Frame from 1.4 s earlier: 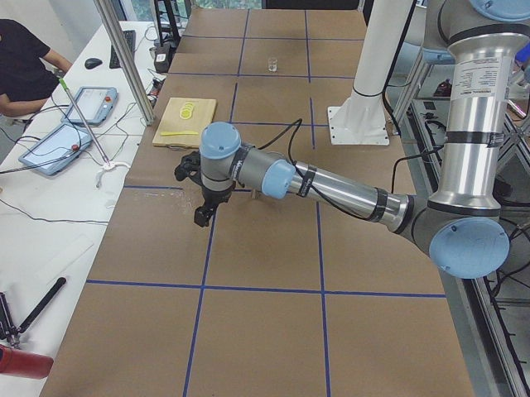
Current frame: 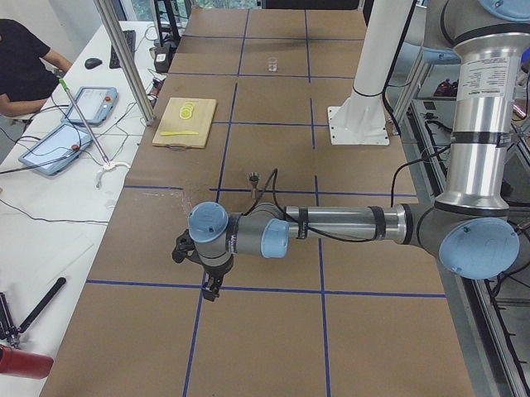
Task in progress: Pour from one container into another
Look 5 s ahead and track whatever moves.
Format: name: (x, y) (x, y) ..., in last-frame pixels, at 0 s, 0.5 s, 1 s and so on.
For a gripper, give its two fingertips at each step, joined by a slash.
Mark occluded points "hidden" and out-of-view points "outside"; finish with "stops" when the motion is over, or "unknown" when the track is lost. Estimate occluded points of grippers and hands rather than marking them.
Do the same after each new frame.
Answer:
robot's left gripper: (217, 294)/(230, 266) (225, 301)/(235, 271) (223, 300)/(230, 269) (221, 296)/(228, 265) (221, 294)/(228, 263) (221, 294)/(228, 263) (218, 282)/(226, 252) (211, 281)/(218, 251) (211, 290)/(217, 259) stops

